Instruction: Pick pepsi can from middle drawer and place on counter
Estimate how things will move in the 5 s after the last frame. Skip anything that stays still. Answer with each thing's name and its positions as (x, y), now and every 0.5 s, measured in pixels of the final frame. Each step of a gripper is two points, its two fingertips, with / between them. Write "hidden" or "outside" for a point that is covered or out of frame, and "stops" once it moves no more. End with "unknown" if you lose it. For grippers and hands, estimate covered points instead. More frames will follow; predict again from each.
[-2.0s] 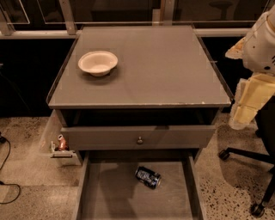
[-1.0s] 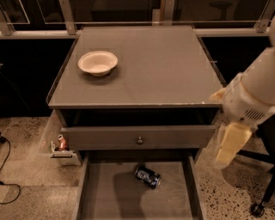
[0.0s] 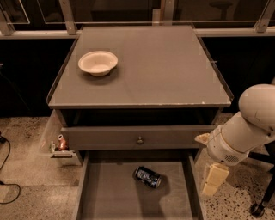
robot gripper: (195, 139)/(205, 197) (188, 144)/(194, 198) (177, 152)/(181, 199) (175, 156)/(177, 202) (171, 160)/(171, 204) (167, 162)/(162, 203) (165, 163)/(155, 202) (161, 167)/(150, 203) (157, 168)/(147, 198) (156, 171)/(147, 194) (154, 173)/(148, 191)

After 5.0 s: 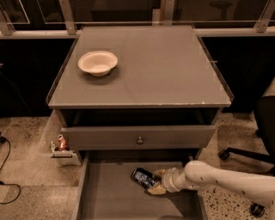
blue pepsi can: (145, 179) (148, 176) (154, 173) (160, 168) (164, 163) (166, 159) (168, 157) (171, 136) (174, 120) (179, 110) (185, 110)
robot gripper: (154, 173)/(148, 191) (157, 170)/(151, 188) (163, 167)/(157, 185) (169, 162)/(164, 180) (172, 156)/(168, 176) (175, 151)/(171, 173) (176, 148)/(173, 173) (180, 126)/(178, 154) (184, 108)/(181, 138) (188, 98)/(186, 129) (194, 98)/(192, 130)

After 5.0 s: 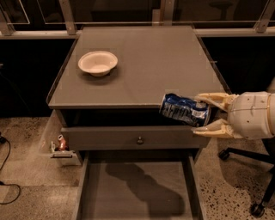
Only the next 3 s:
blue pepsi can: (185, 110) (184, 103) (185, 83) (176, 75) (164, 68) (159, 64) (159, 70)
robot gripper: (194, 98)/(192, 130) (193, 91)/(190, 121) (194, 73)/(192, 99) (184, 65)/(182, 87) (173, 58)/(171, 79) (168, 54)/(167, 75) (167, 57)/(167, 80)

